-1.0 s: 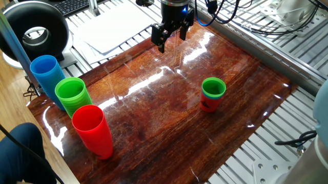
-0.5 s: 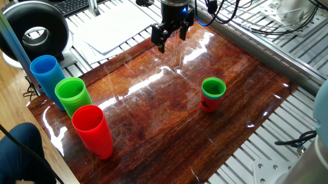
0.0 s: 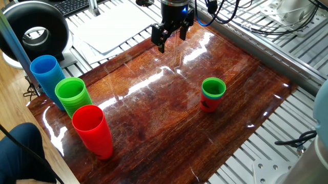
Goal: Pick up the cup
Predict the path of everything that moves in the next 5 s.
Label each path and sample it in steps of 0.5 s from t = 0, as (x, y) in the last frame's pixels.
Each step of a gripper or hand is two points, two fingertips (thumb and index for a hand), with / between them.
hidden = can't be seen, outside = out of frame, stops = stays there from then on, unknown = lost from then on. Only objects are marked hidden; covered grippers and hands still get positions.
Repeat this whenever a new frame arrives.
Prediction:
gripper: (163, 51)/(182, 39) (165, 46)/(166, 46) (160, 43)/(161, 43) (183, 48)/(183, 48) (201, 61)/(203, 59) (214, 68)/(218, 63) (217, 74)/(220, 70) (216, 80)/(220, 75) (217, 81)/(220, 76) (218, 81)/(220, 78) (219, 80)/(219, 80)

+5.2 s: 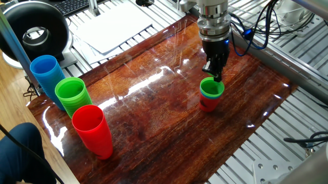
green plastic cup: (211, 92) (210, 92) (208, 92) (207, 93) (205, 92) (206, 89) (207, 82) (208, 75) (209, 71) stops
blue plastic cup: (210, 95) (209, 95) (208, 95) (206, 95) (205, 95) (205, 92) (206, 85) (206, 89) (205, 98) (193, 97) (155, 91)
red plastic cup: (210, 98) (209, 98) (207, 98) (206, 98) (204, 99) (204, 100) (204, 100) (204, 100) (204, 101) (193, 100) (155, 95)
human hand on the left: outside outside outside outside (22, 167)/(27, 162) (45, 152)/(51, 149) (61, 139)/(66, 138) (61, 135)/(65, 136) (61, 134)/(65, 135) stops
human hand on the right: outside outside outside outside outside (116, 155)/(136, 140) (153, 118)/(170, 108) (183, 93)/(195, 86) (189, 96)/(199, 90) (184, 101)/(193, 96) (149, 97)/(158, 89)
gripper: (218, 80)/(218, 80) (218, 80)/(218, 80) (216, 80)/(217, 80) (215, 81)/(215, 80) (213, 81)/(213, 80) (214, 77)/(214, 77) (215, 67)/(215, 67) (216, 59)/(216, 59) (216, 56)/(216, 56) stops

